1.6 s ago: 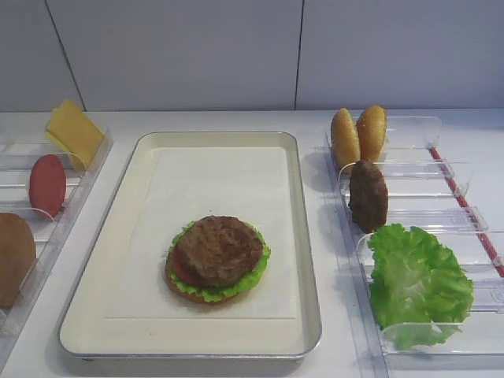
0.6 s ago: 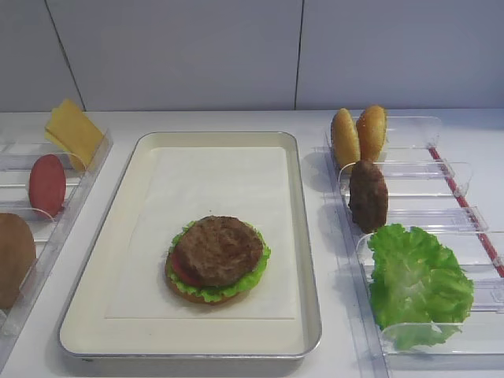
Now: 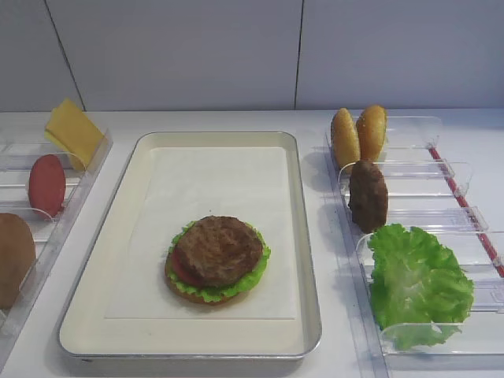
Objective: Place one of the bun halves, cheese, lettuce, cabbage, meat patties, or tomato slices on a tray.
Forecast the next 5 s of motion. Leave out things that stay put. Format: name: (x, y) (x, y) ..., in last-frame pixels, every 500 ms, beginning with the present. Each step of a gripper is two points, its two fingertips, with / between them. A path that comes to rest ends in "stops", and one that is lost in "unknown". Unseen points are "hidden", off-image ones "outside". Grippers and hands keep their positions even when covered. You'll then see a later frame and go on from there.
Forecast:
yellow cheese slice: (76, 133) (75, 133) (75, 133) (74, 133) (73, 134) (73, 134) (74, 133) (60, 97) (46, 100) (38, 138) (64, 164)
robot's left gripper: outside outside (3, 65)/(35, 67) (31, 68)/(57, 66) (46, 91)/(70, 90) (62, 101)/(84, 100) (72, 101)/(76, 100) (63, 61)/(63, 61) (18, 4)/(18, 4) outside (35, 107)/(35, 107)

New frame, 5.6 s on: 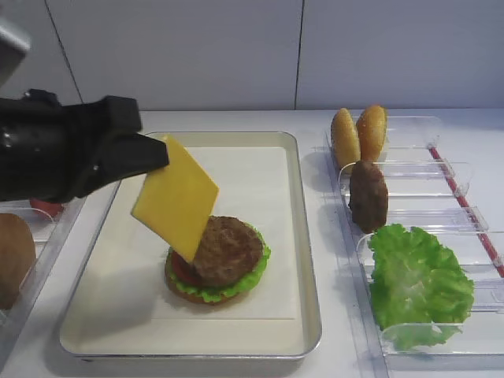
yellow cheese slice: (175, 198) (219, 220) (244, 216) (238, 225) (231, 234) (225, 239) (220, 240) (216, 243) (227, 253) stops
robot's left gripper: (168, 155)/(168, 155) (216, 181)/(216, 181) (246, 178)/(246, 178) (235, 194)/(235, 194) (222, 194)/(222, 194) (211, 206)/(211, 206) (202, 203)/(202, 203) (200, 202)/(200, 202) (184, 211)/(210, 214) (155, 193)/(188, 204) (119, 170)/(148, 193)

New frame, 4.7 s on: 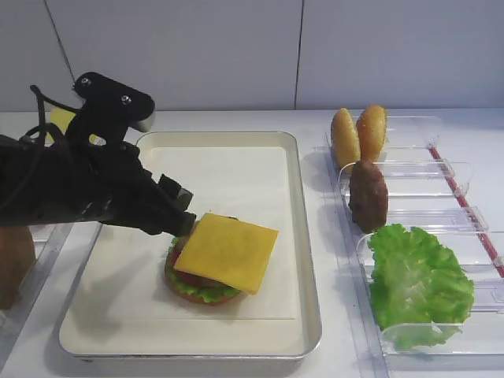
robot's left gripper: (154, 184)/(185, 199) (117, 151)/(147, 175) (127, 129)/(159, 151) (165, 140)/(197, 156) (129, 205)/(159, 219) (2, 172)/(39, 190) outside outside stops

